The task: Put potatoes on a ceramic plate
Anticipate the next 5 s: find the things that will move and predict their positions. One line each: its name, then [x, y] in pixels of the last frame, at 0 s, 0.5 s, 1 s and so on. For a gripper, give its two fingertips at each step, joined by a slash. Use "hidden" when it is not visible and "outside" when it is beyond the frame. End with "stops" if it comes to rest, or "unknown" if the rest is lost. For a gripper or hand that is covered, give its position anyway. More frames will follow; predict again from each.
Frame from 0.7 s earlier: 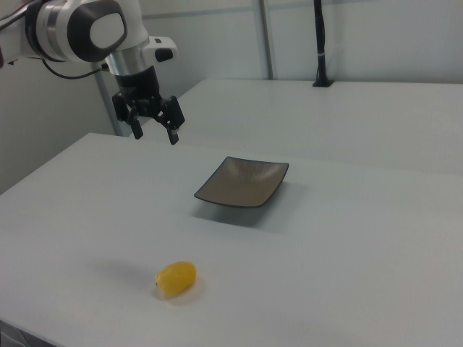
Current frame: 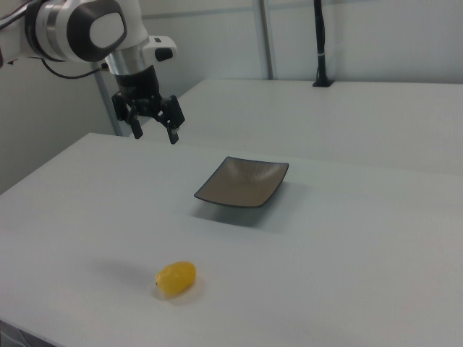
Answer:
yellow potato: [176, 278] [176, 278] [176, 278] [176, 278] [176, 278] [176, 278] [176, 278] [176, 278] [175, 278] [176, 268] [180, 243]
gripper: [174, 142]/[142, 137] [174, 143]/[141, 139] [171, 153]/[138, 148] [154, 170]/[121, 164] [149, 201]/[116, 193] [152, 237]/[119, 229] [171, 254]/[142, 245] [184, 270]/[157, 259] [192, 286]/[166, 275] [191, 288]/[171, 280] [196, 271]/[177, 263]

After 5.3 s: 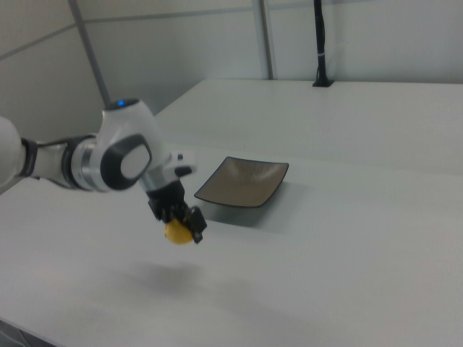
yellow potato: [182, 229] [172, 175] [179, 148] [201, 145] [231, 152] [236, 163] [241, 175] [245, 184] stops
gripper: [200, 243]/[180, 236] [191, 182]/[170, 176] [193, 157]/[170, 153] [219, 155]/[196, 152] [249, 158]/[227, 156] [260, 174]/[239, 172] [258, 183]/[238, 180] [260, 182]/[233, 179] [248, 165]/[221, 163] [218, 138]/[188, 135] [174, 134]/[142, 128]

